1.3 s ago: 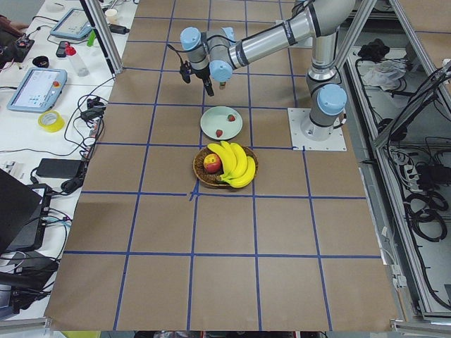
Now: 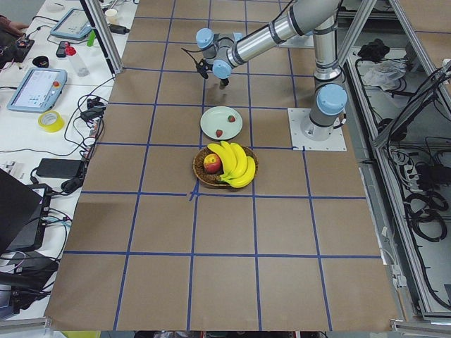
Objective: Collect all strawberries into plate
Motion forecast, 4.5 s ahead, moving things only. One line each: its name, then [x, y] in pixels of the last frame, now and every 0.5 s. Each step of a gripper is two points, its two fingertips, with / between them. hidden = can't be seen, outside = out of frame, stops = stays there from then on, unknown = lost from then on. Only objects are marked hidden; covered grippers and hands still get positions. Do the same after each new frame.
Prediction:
small red strawberry: [223, 84] [220, 83] [218, 81] [211, 93] [207, 107] [207, 116] [208, 126] [208, 130] stops
robot's left gripper: [226, 86]/[218, 75] [227, 88]/[220, 79] [221, 84]/[219, 80] [208, 92]/[205, 88] [210, 111]/[209, 107] [218, 117]/[216, 112] [213, 115]/[209, 102] [205, 91]/[201, 77] [212, 71]/[208, 56] [217, 59]/[214, 44]

